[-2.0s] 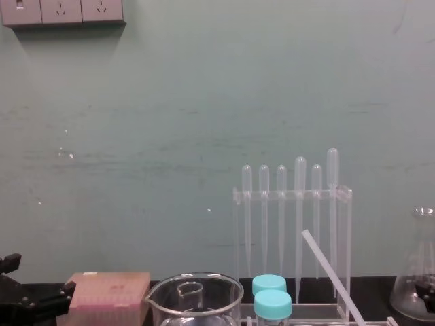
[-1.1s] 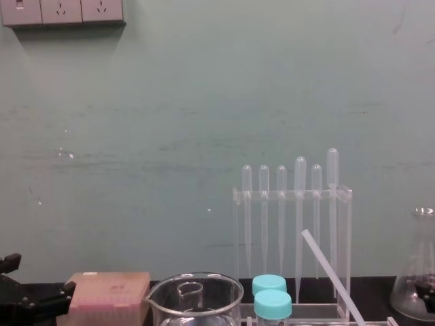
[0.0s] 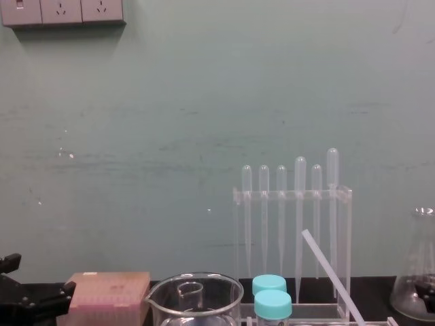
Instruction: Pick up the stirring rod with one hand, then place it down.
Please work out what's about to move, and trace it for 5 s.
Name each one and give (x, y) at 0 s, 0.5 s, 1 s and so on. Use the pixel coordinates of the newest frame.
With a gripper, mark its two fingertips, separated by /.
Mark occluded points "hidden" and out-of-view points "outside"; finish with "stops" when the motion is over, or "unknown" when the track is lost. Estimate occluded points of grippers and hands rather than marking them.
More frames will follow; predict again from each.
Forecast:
white plastic stirring rod: (353, 310) (353, 310) (353, 310) (353, 310) (353, 310) (353, 310) (353, 310) (353, 310) (353, 310) (355, 305) (358, 297)
right black gripper: (417, 286)/(434, 254) (417, 285)/(434, 252) (408, 269)/(432, 231) (370, 221)/(418, 165) (326, 240)/(368, 184) (312, 268)/(344, 232) (303, 285)/(333, 257) (304, 288)/(333, 261) (309, 283)/(327, 264) (315, 274)/(327, 262) (321, 264)/(330, 256)

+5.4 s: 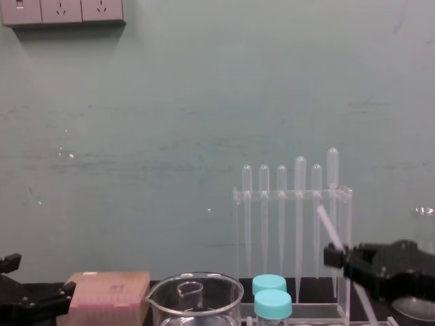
white plastic stirring rod: (360, 291) (366, 210) (387, 179) (390, 191) stops
right black gripper: (326, 256)/(332, 251) (336, 169)/(343, 164) (364, 137)/(373, 131) (368, 149)/(377, 142) stops

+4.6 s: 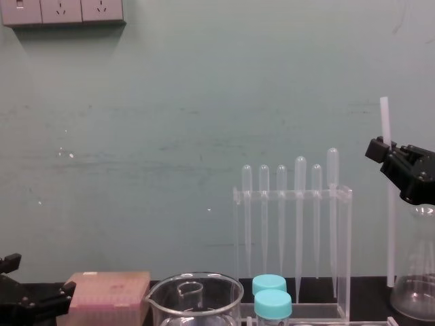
white plastic stirring rod: (391, 192) (389, 193) (385, 204) (379, 222) (370, 251) (361, 282) (358, 296) (358, 297) (358, 305) (358, 310) (358, 310)
right black gripper: (368, 149)/(377, 143) (365, 150)/(374, 144) (360, 162)/(368, 156) (352, 182)/(361, 176) (342, 211)/(349, 206) (330, 242)/(336, 237) (326, 256)/(332, 251) (325, 258)/(332, 252) (317, 260)/(333, 250) (315, 245)/(343, 230) (346, 192)/(382, 175)

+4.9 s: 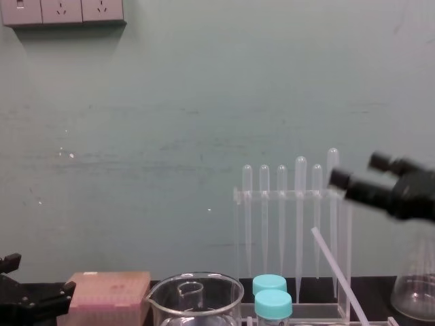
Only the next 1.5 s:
right black gripper: (332, 177)/(371, 160) (401, 249)/(424, 234) (410, 273)/(434, 257) (409, 273)/(434, 258)

